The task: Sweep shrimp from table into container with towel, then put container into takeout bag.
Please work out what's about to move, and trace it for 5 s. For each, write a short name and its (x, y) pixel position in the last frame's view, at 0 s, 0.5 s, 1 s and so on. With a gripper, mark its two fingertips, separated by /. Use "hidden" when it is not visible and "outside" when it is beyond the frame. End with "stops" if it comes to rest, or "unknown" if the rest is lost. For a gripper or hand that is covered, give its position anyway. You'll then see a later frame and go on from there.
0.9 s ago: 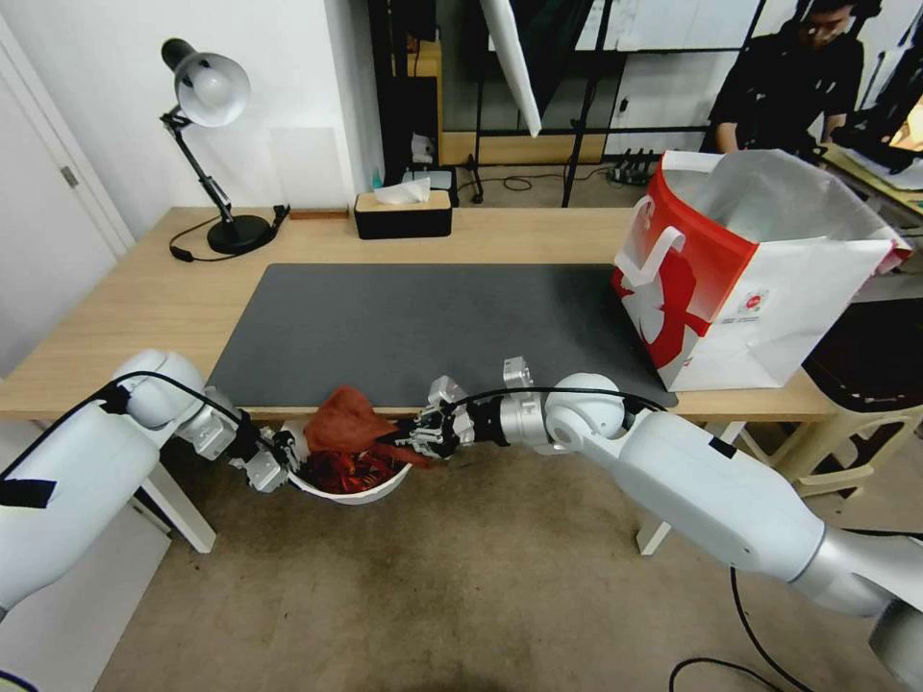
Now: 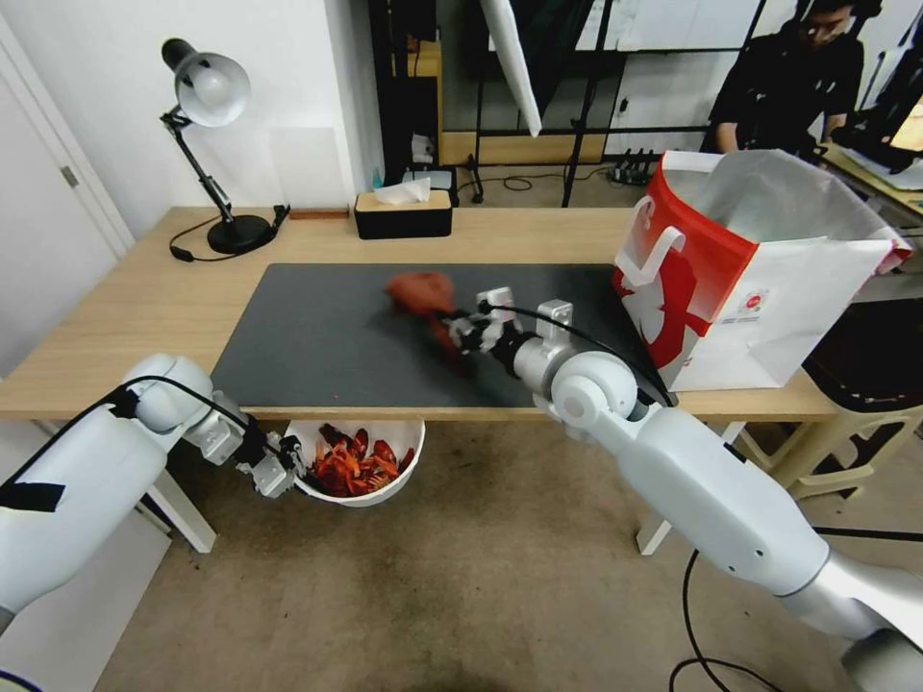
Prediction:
rust-red towel: (431, 311) (465, 325) (499, 338) (508, 341) stops
white container with shrimp: (355, 448) (362, 456) (369, 464) (374, 489) (382, 506) (403, 468) (423, 431) (442, 376) (473, 292) (574, 195) (667, 126)
robot's left gripper: (320, 491)/(320, 491) (327, 499)/(327, 499) (333, 505)/(333, 506) (334, 536)/(334, 536) (336, 572)/(336, 572) (357, 590)/(357, 591) (374, 553)/(374, 553) (392, 470)/(392, 471) (446, 379)/(446, 379) (538, 285)/(537, 285) (618, 215)/(618, 215)
robot's right gripper: (449, 311)/(446, 311) (524, 323)/(504, 325) (563, 323)/(514, 324) (590, 329)/(531, 342) (601, 372)/(539, 389) (643, 420)/(576, 431) (659, 447)/(590, 454) (636, 455)/(567, 466) (638, 455)/(568, 465) (636, 462)/(565, 472) (627, 466)/(557, 476)

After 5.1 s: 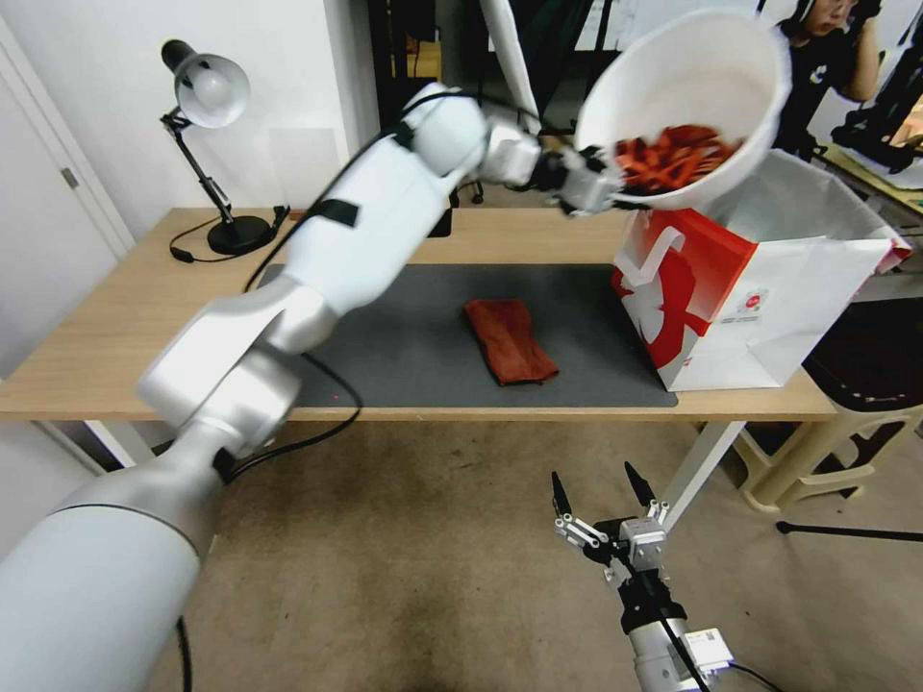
white container with shrimp: (684, 111) (705, 79) (710, 129) (714, 178) (718, 228) (718, 241) (718, 251) stops
robot's left gripper: (635, 208)/(635, 209) (686, 177)/(686, 177) (704, 205)/(704, 205) (714, 230)/(714, 230) (731, 214)/(714, 240) (743, 132)/(732, 208) (658, 162)/(725, 196) (553, 209)/(617, 231) (388, 287)/(450, 304) (291, 366)/(360, 377) (273, 433)/(344, 439)
robot's right gripper: (627, 466)/(557, 476) (622, 465)/(553, 475) (622, 465)/(553, 475) (620, 465)/(552, 474) (615, 464)/(548, 473) (613, 466)/(546, 474) (611, 471)/(543, 481) (614, 465)/(548, 475) (631, 455)/(560, 465) (640, 444)/(566, 454) (652, 436)/(579, 441)

